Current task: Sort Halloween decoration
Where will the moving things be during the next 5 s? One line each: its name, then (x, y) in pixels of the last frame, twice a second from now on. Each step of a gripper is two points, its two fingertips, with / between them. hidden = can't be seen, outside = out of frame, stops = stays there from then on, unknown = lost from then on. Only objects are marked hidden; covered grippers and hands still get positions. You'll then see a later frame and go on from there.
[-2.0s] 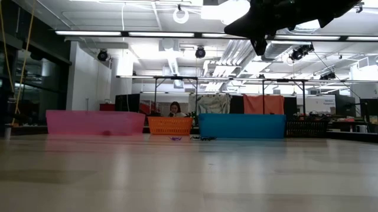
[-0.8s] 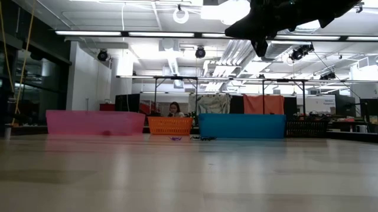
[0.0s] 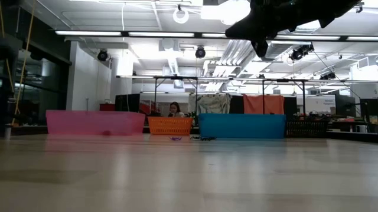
robot's left gripper: outside (159, 23)/(159, 20) (170, 5)/(170, 1) (168, 20)/(168, 17) (123, 84)/(127, 84) (111, 111)/(118, 111) (142, 52)/(146, 46) (147, 32)/(148, 32) (149, 19)/(149, 19) (149, 21)/(149, 21) (149, 22)/(149, 22)
robot's right gripper: (225, 35)/(225, 35) (225, 33)/(225, 34) (220, 7)/(220, 7) (220, 8)/(220, 8) (220, 15)/(220, 15) (221, 21)/(221, 21) (219, 11)/(219, 11) (220, 12)/(220, 12) (205, 54)/(208, 58) (208, 129)/(207, 128) (205, 139)/(207, 138)

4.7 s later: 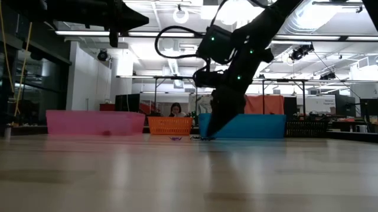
robot's left gripper: (149, 21)/(149, 21) (149, 25)/(149, 25) (149, 26)/(149, 26) (149, 26)/(149, 26) (149, 26)/(149, 26) (149, 27)/(149, 27) (149, 27)/(149, 27) (149, 28)/(149, 28) (148, 32)/(148, 32) stops
robot's right gripper: (208, 136)/(209, 135) (207, 142)/(208, 141) (222, 105)/(222, 105) (253, 65)/(253, 65) (239, 28)/(239, 28) (240, 31)/(240, 31) (238, 83)/(238, 83) (237, 125)/(239, 126) (240, 134)/(243, 135) (241, 131)/(243, 132) (243, 129)/(247, 129)

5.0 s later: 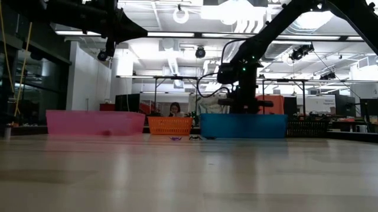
robot's right gripper: (243, 129)/(247, 129) (234, 115)/(246, 116) (249, 62)/(257, 74) (356, 36)/(363, 64) outside outside outside outside outside (332, 70)/(332, 70) (257, 36)/(257, 36)

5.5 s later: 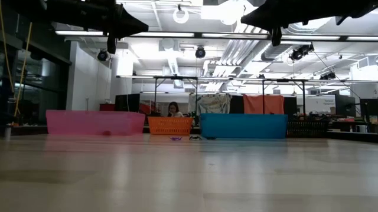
robot's left gripper: (149, 29)/(149, 29) (149, 29)/(149, 29) (149, 28)/(149, 28) (149, 28)/(149, 28) (149, 31)/(149, 31) (149, 31)/(149, 31) (149, 31)/(149, 31) (149, 31)/(149, 31) (149, 22)/(149, 22) (147, 21)/(147, 21) (36, 51)/(29, 42)
robot's right gripper: (240, 21)/(240, 21) (231, 73)/(231, 73) (226, 125)/(226, 125) (226, 135)/(227, 136) (222, 127)/(234, 128) (221, 78)/(229, 82) (233, 22)/(237, 37) (231, 13)/(231, 24) (230, 20)/(230, 20) (230, 20)/(230, 20) (234, 34)/(234, 34)

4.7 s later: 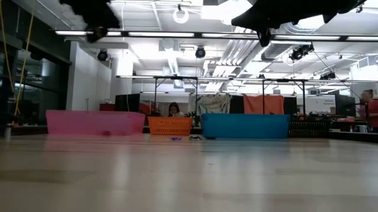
black toy spider: hidden hidden hidden hidden hidden hidden (156, 31) (163, 37) (195, 61) (218, 94) hidden
robot's left gripper: (121, 29)/(120, 27) outside outside outside outside (45, 99)/(45, 99) (154, 31)/(154, 31) (162, 38)/(162, 38) (199, 60)/(199, 60) (216, 100)/(217, 100) (212, 101)/(216, 100)
robot's right gripper: (231, 24)/(231, 24) (235, 38)/(235, 38) (235, 41)/(235, 41) (236, 42)/(236, 42) (238, 46)/(238, 46) (238, 46)/(238, 46) (220, 17)/(220, 17) (217, 18)/(217, 18) (218, 2)/(218, 2) outside outside

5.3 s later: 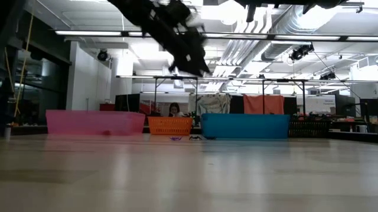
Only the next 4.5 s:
robot's left gripper: (202, 76)/(208, 73) (164, 13)/(164, 8) (147, 11)/(147, 11) (147, 13)/(147, 13) (147, 16)/(147, 16) stops
robot's right gripper: outside outside (218, 2)/(218, 2) (276, 33)/(277, 50) outside outside outside outside (338, 81)/(338, 81) outside

